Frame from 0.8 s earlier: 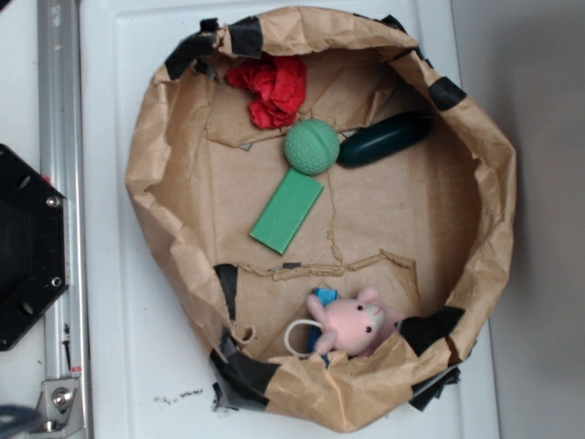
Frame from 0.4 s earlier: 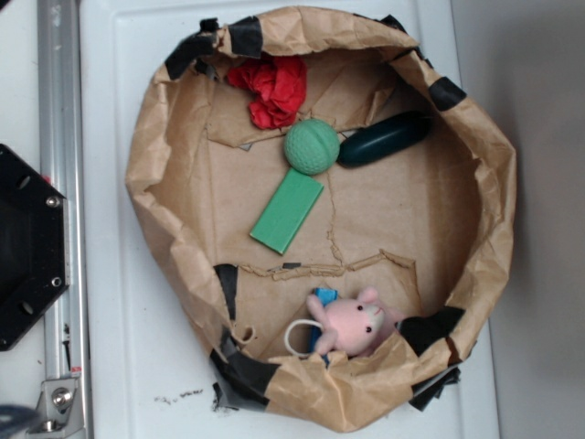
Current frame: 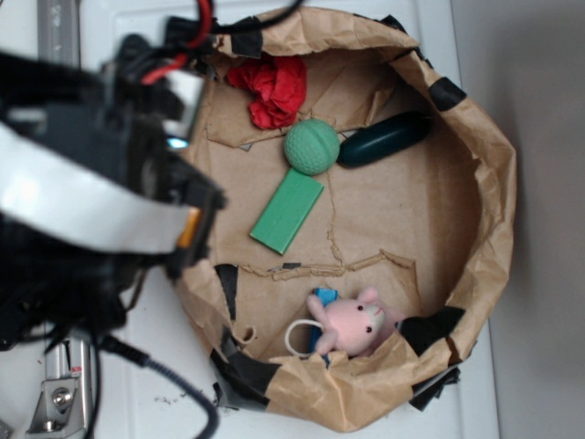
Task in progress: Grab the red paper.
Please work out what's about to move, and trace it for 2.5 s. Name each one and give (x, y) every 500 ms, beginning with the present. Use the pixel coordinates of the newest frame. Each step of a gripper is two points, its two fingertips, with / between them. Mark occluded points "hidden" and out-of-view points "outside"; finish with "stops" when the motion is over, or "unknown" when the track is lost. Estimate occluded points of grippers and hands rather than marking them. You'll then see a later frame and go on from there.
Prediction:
robot's right gripper: (161, 110)/(130, 243) (335, 132)/(274, 207) (315, 91)/(253, 154) (320, 44)/(266, 104) (316, 33)/(266, 87) (310, 33)/(270, 88)

